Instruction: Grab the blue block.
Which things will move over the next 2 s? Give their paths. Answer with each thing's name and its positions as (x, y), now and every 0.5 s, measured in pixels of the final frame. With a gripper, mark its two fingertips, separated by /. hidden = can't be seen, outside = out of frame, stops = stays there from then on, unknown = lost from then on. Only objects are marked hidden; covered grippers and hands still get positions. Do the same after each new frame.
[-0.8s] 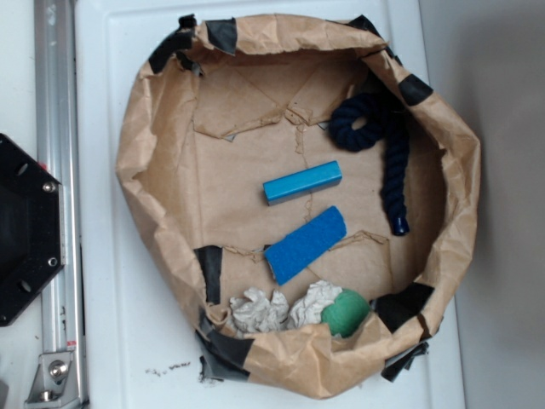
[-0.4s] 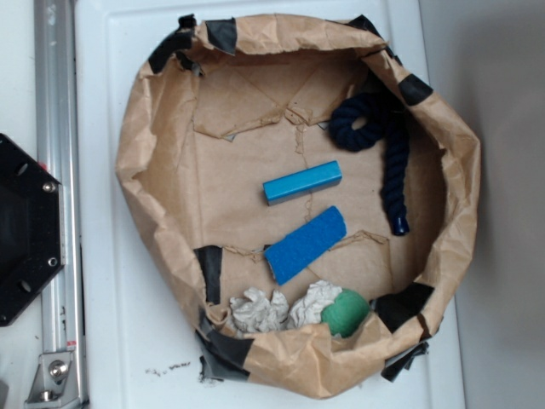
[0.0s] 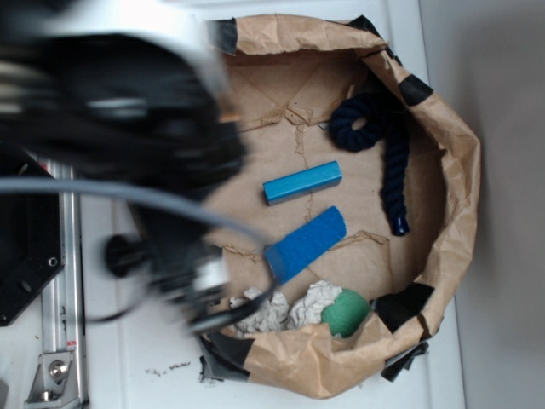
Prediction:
light blue rectangular block: (302, 182) (299, 176) (295, 170) hidden hidden
flat blue sponge: (306, 245) (303, 242) (301, 240) (294, 242) (284, 246)
black robot gripper: (200, 115)/(192, 187) (241, 124)/(236, 188) (282, 133)/(280, 189) (289, 144)/(285, 197) (274, 156)/(264, 209)

